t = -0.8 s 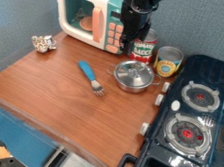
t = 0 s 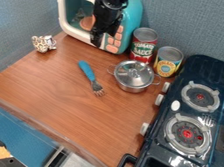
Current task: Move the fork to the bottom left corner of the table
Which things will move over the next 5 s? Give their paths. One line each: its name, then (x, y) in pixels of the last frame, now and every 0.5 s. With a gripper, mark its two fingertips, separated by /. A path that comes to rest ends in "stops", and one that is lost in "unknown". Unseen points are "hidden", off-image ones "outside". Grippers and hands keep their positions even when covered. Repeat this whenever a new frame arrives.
blue-handled fork: (91, 78) (91, 78) (91, 78) (95, 77) (92, 78) (75, 83) (58, 89) (50, 94) (47, 99) (44, 104) (43, 104)
black robot gripper: (98, 47)/(113, 36) (90, 59)/(106, 49) (83, 70)/(99, 63) (83, 74)/(95, 68) (79, 75)/(88, 70) (62, 81)/(71, 74) (44, 86)/(55, 79) (35, 92)/(46, 84) (31, 97)/(43, 89) (27, 102)/(39, 95) (21, 105)/(41, 91)

